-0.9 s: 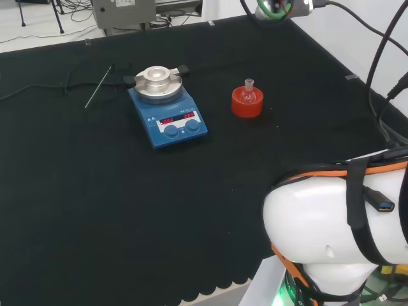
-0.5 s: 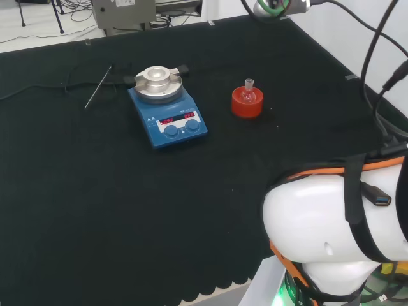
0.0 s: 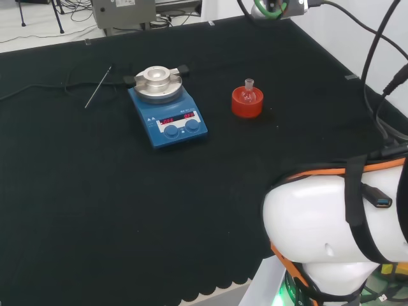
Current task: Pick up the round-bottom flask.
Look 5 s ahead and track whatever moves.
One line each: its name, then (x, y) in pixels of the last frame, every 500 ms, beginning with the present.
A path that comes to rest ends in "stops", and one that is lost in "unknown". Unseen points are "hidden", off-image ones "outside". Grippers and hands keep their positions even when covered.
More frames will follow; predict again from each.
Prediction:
robot's hand: outside outside outside (216, 14) (232, 29) (236, 39) (237, 62) (243, 68) (249, 73) (251, 78) (249, 81)

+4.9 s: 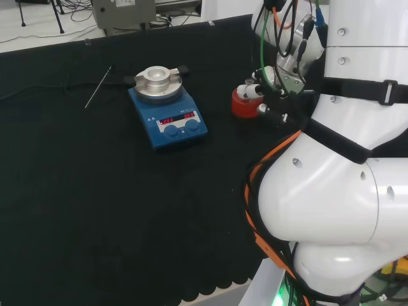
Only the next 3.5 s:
small glass round-bottom flask: (249, 92) (249, 92) (249, 92) (249, 92) (248, 92) (247, 91) (248, 85) (245, 73)
robot's hand: (250, 81) (249, 81) (250, 80) (248, 85) (248, 85) (249, 85) (251, 79) (247, 66)

